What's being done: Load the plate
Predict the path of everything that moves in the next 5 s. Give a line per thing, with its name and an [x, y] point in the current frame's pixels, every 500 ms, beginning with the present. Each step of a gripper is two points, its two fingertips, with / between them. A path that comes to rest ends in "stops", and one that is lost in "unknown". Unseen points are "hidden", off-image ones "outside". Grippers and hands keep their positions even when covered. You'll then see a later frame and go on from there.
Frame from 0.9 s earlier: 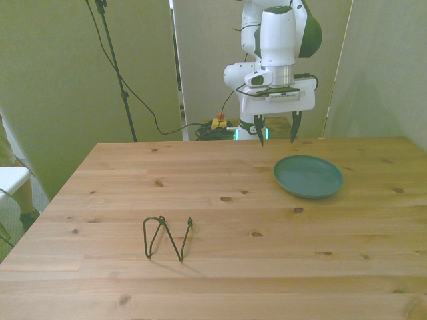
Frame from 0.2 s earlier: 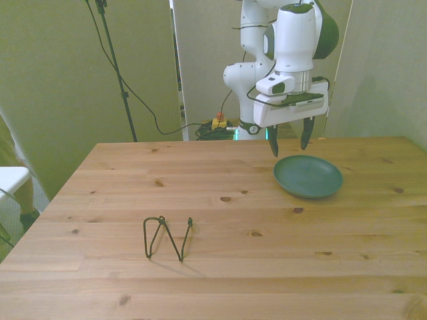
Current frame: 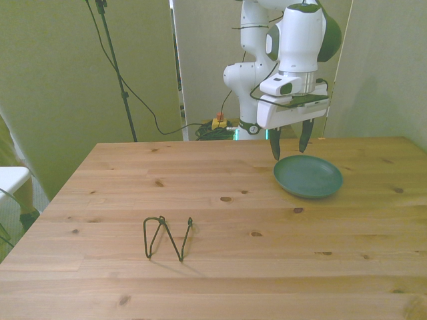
robot gripper: [278, 161]/[301, 153] [287, 173]/[304, 161] [295, 183]/[306, 168] [301, 189]/[304, 172] [305, 193]/[306, 176] [310, 197]/[309, 179] [315, 200]/[312, 183] [315, 198]/[313, 186] [314, 194]/[314, 189] [313, 191]/[312, 186] [306, 180]/[306, 175]

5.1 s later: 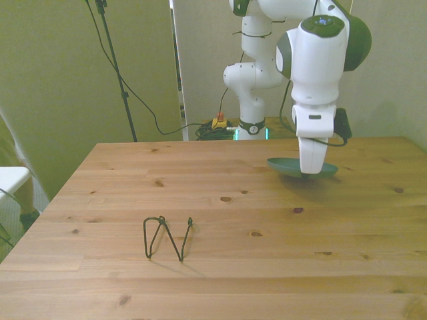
teal plate: [303, 168] [284, 153] [240, 161] [201, 170] [180, 175] [164, 182] [149, 191] [146, 199] [153, 206] [159, 211] [165, 214]
robot gripper: [305, 177]/[304, 173] [284, 152]/[284, 148] [232, 149]/[235, 147] [190, 153]/[193, 151] [170, 159]/[173, 157] [156, 168]/[160, 165] [146, 179]/[149, 176] [147, 189]/[149, 185] [157, 197]/[158, 193] [163, 200]/[163, 196] [165, 201]/[165, 196]

